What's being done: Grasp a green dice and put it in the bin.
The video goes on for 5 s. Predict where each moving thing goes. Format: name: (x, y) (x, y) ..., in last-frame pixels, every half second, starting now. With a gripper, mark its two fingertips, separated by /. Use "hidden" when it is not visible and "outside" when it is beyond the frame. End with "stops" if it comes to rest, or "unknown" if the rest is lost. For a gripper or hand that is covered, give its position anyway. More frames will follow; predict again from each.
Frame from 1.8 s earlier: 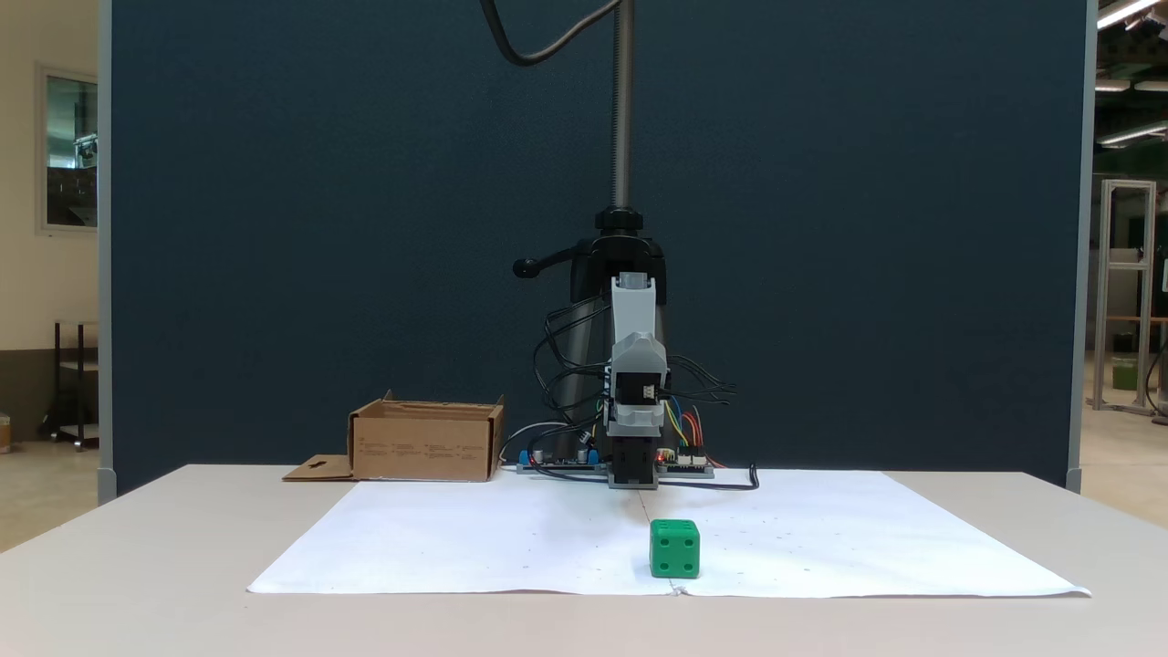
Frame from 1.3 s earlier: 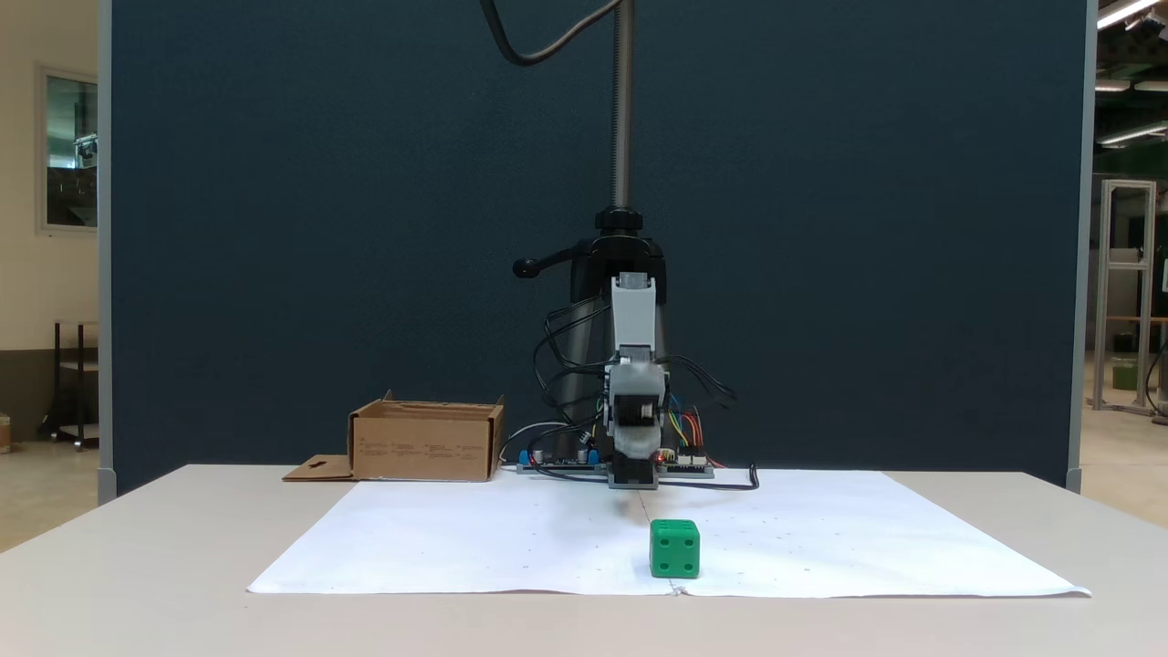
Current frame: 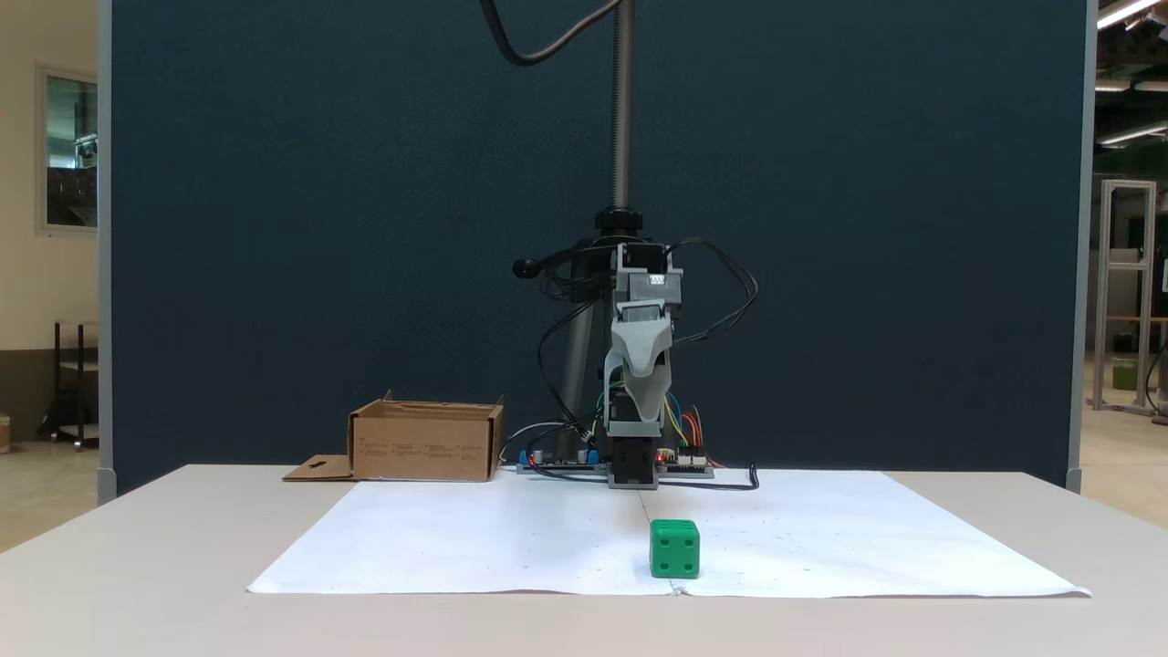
green dice: (675, 549) (675, 549) (675, 549) (675, 549) (675, 549) (675, 549) (675, 549) (653, 532) (598, 487) (542, 443) (493, 406)
gripper: (669, 299)/(657, 354) (678, 306)/(662, 361) (697, 395)/(677, 438) (709, 457)/(686, 488) (731, 492)/(704, 516) (731, 510)/(704, 531) (713, 529)/(688, 547) (711, 560)/(688, 571) (700, 571)/(688, 576) (608, 505)/(605, 518) (347, 295)/(366, 320)

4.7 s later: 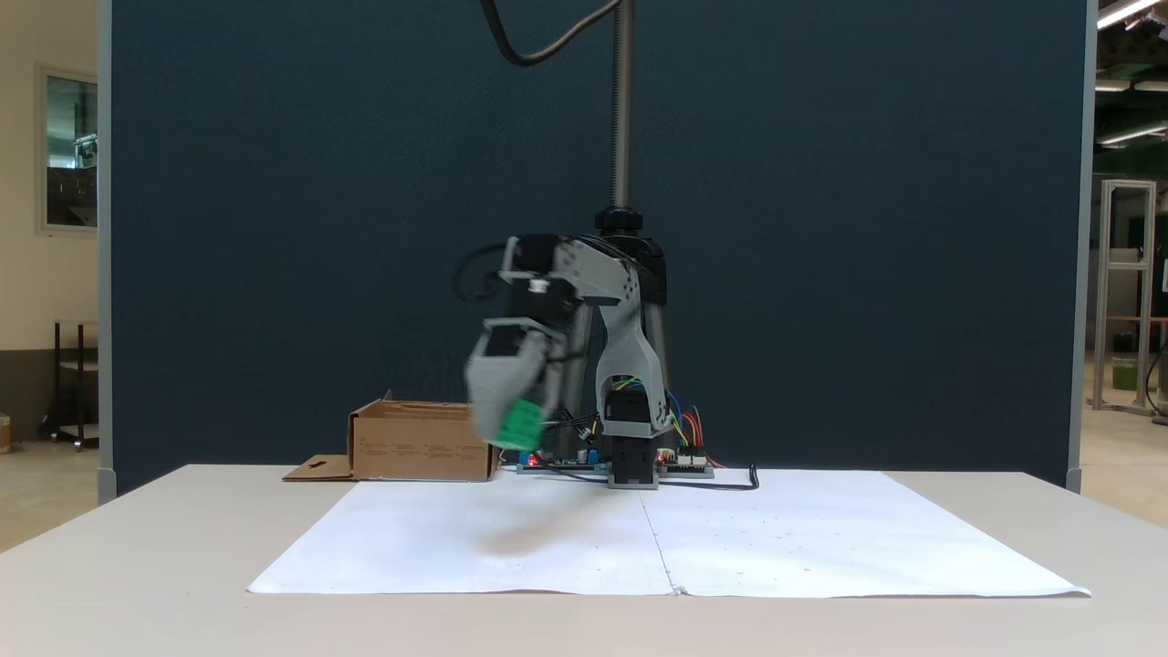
green dice: (520, 425) (474, 393) (429, 361) (424, 385) (433, 403) hidden hidden hidden hidden hidden hidden
gripper: (454, 387)/(464, 410) (329, 290)/(349, 313) (355, 305)/(366, 322) (364, 354)/(372, 368) (371, 384)/(381, 396) (364, 398)/(387, 419) (301, 225)/(316, 271) (369, 127)/(377, 189) (573, 231)/(576, 295) (661, 302)/(655, 362) (651, 381)/(647, 436)

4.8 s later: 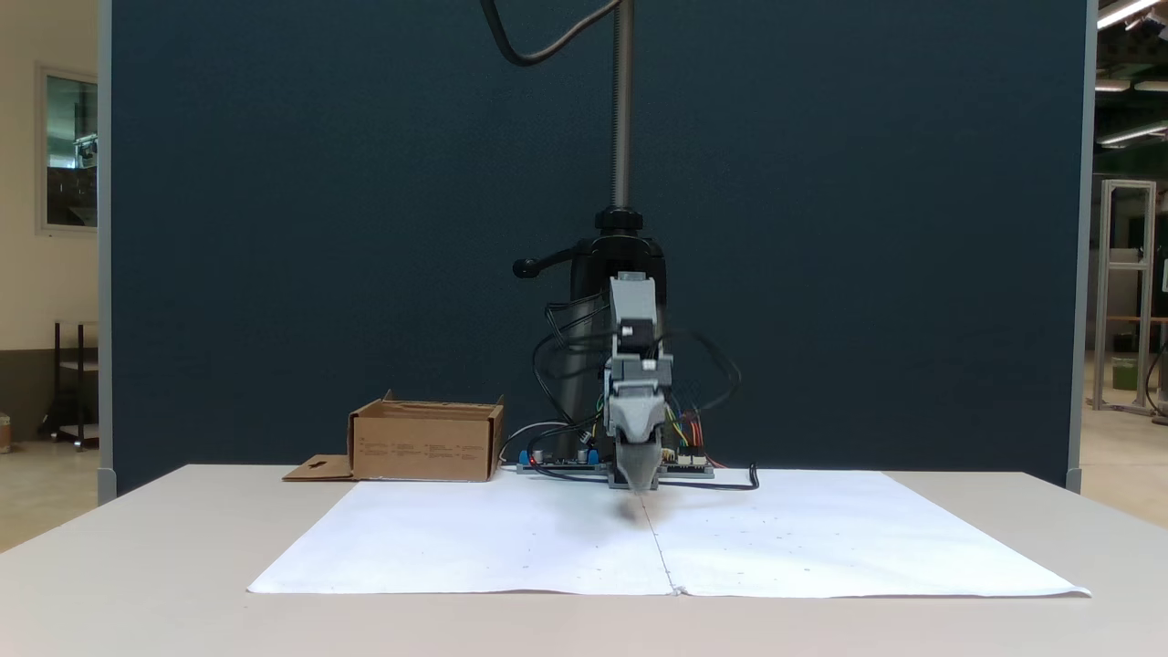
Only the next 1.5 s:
gripper: (654, 361)/(649, 417) (646, 367)/(646, 424) (644, 320)/(647, 377) (642, 281)/(645, 333)

